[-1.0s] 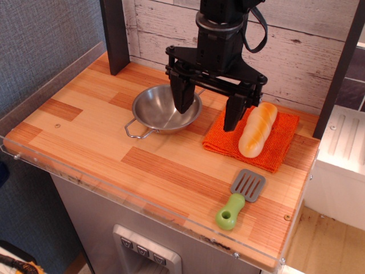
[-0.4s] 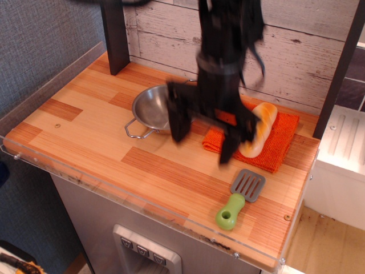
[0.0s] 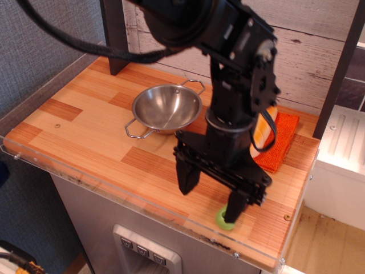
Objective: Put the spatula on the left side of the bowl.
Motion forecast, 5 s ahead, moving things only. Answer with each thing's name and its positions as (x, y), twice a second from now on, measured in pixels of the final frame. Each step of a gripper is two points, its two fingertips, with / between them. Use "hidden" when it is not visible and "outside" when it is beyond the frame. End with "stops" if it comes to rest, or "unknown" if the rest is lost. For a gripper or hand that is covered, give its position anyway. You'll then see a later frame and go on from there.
gray spatula with green handle: (240, 199) (240, 199) (240, 199) (241, 192) (229, 126) (182, 40) (136, 52) (130, 74) (131, 85) stops
black robot gripper: (185, 194)/(229, 223) (210, 198)/(254, 225) (212, 205)/(254, 231) (219, 204)/(242, 218) (208, 137)/(230, 149) (161, 51)/(181, 58) (116, 63)/(133, 68) (110, 82)/(126, 88) (112, 92)/(128, 99) (107, 62)/(140, 73) (125, 37)/(161, 47)

